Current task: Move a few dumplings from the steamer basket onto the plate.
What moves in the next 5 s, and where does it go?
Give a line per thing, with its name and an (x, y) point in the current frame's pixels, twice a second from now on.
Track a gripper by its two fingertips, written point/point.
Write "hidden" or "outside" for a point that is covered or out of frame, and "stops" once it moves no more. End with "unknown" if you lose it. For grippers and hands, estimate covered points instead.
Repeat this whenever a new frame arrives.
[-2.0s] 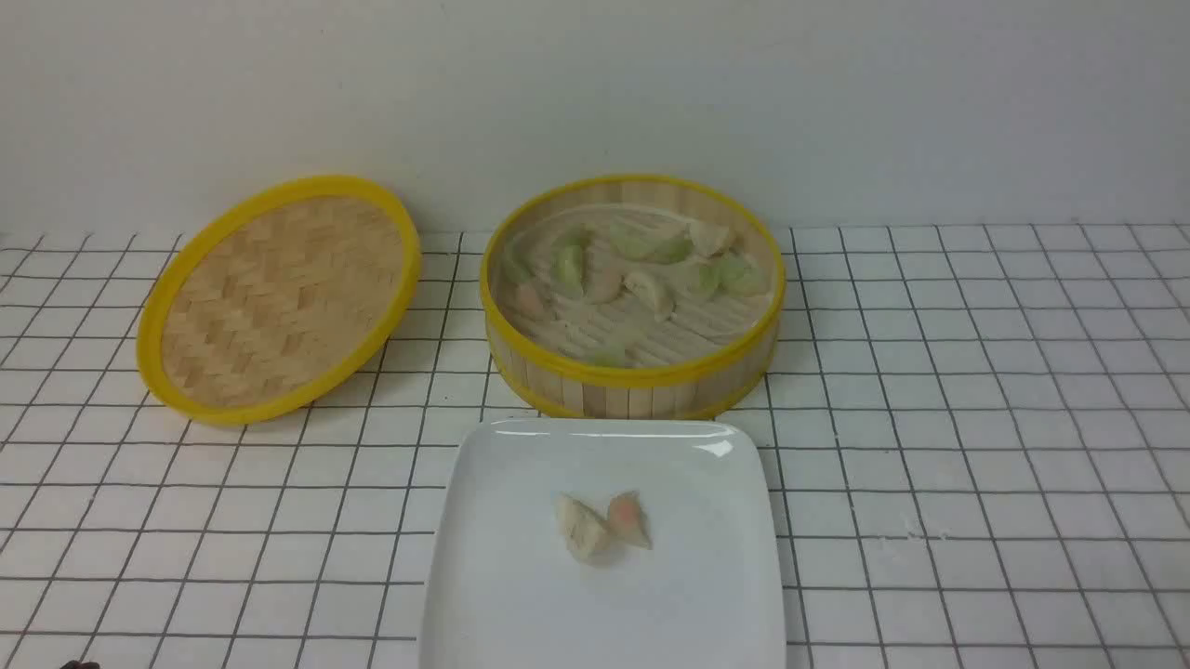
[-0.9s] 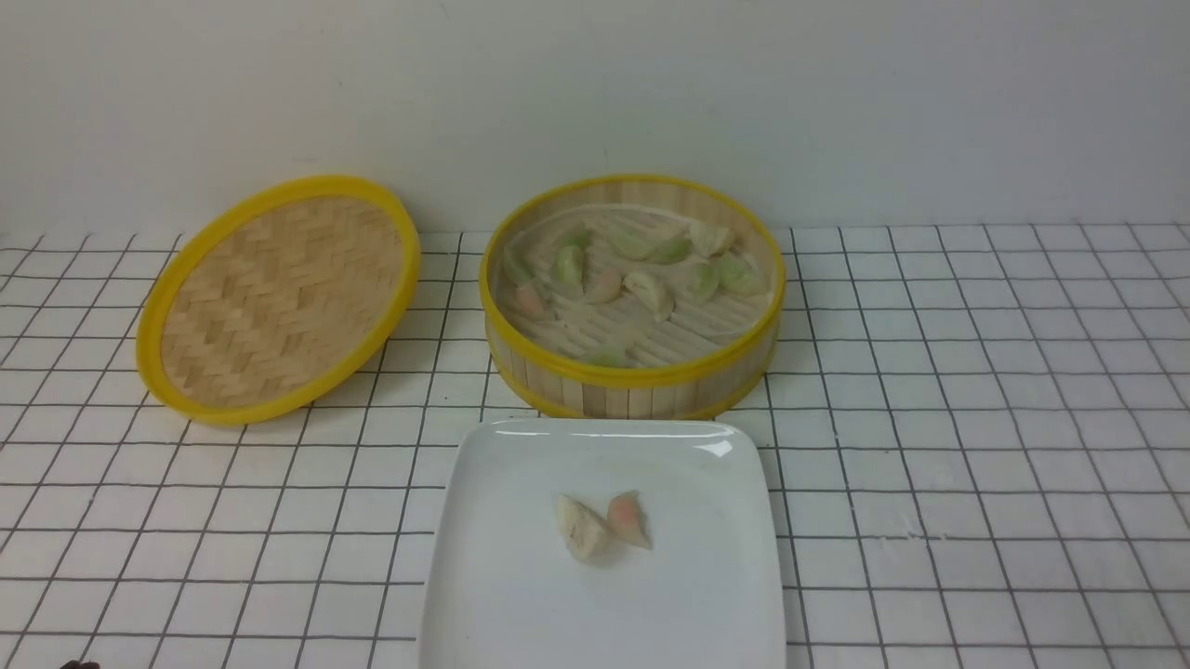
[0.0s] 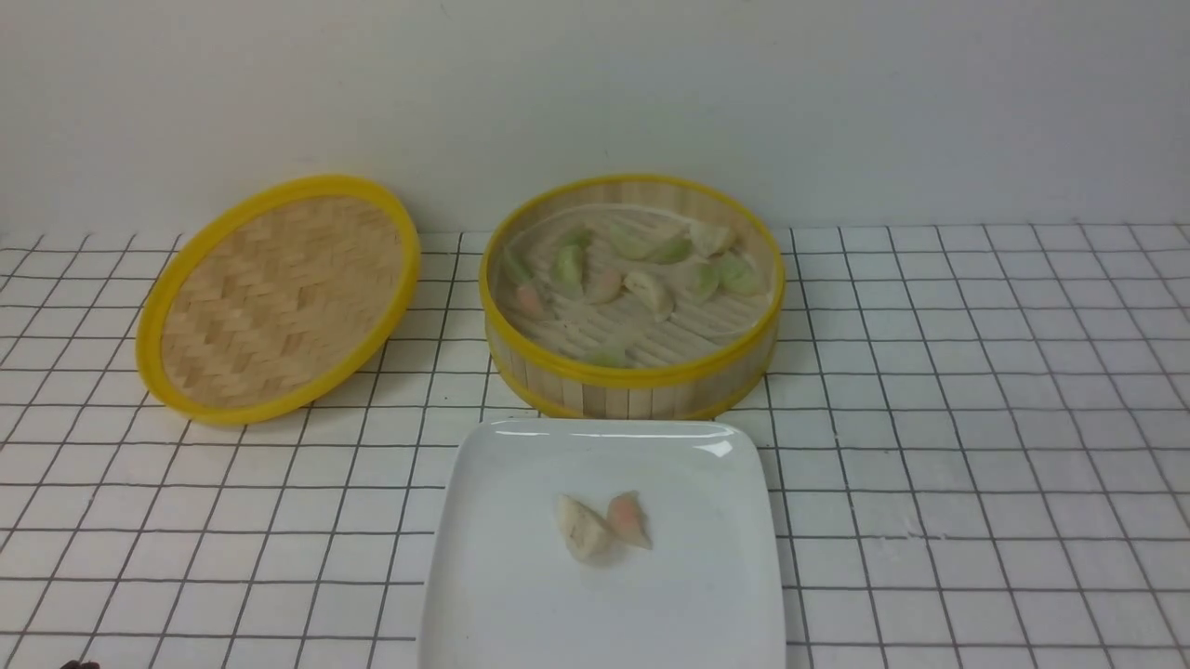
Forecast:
green dumpling: (697, 279) (697, 279) (697, 279) (697, 279) (696, 285) (688, 315) (680, 345) (680, 528) (716, 643) stops
green dumpling: (740, 275) (740, 275) (740, 275) (742, 277) (744, 279) hidden hidden hidden hidden hidden (640, 242)
robot's right gripper: outside (926, 273)/(926, 273) (716, 223)/(720, 222) (716, 272)/(754, 252) (710, 282)/(746, 269) (703, 248)/(704, 248) (705, 250)/(706, 250) (648, 497)/(661, 490) (668, 261)/(712, 246) (674, 289)/(709, 275) (683, 231)/(699, 226)

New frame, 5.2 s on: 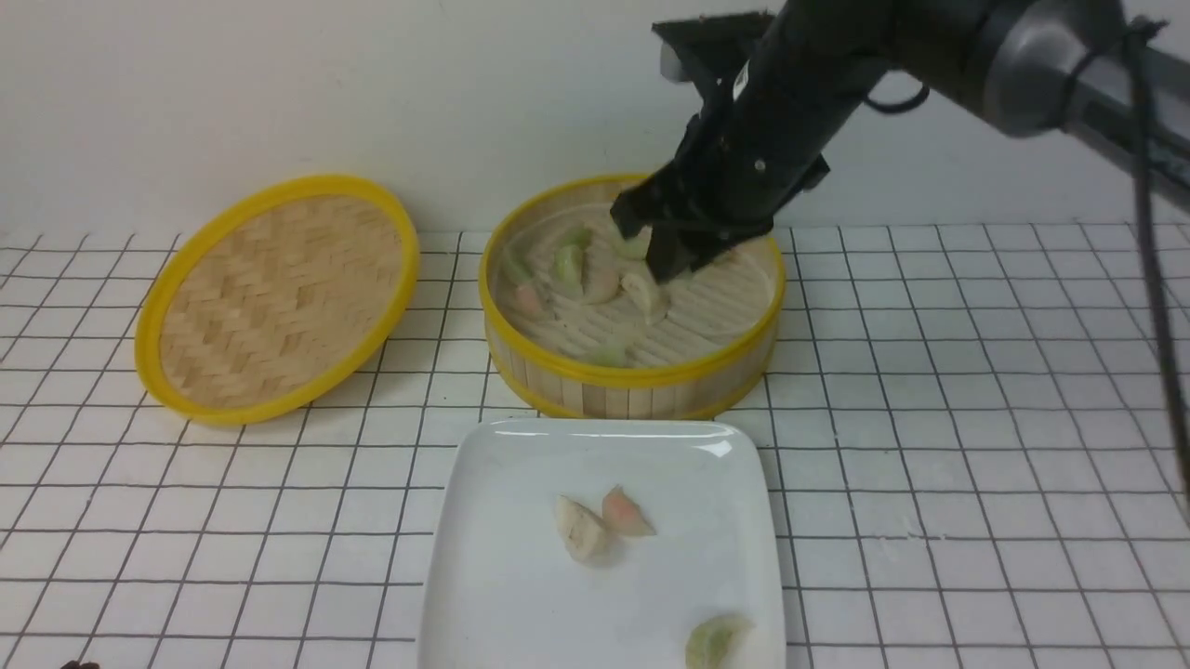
green dumpling: (640, 242) (686, 578) stops
white dumpling: (643, 294) hidden (643, 294) (648, 296) (655, 288) (675, 347) (699, 422) (721, 492) stops
robot's right gripper: (661, 271)/(679, 266) (643, 504)/(690, 478) (620, 269)/(673, 248) (638, 307)/(666, 295) (626, 241)/(656, 234) (654, 492)/(688, 478) (625, 365)/(655, 356) outside outside outside outside

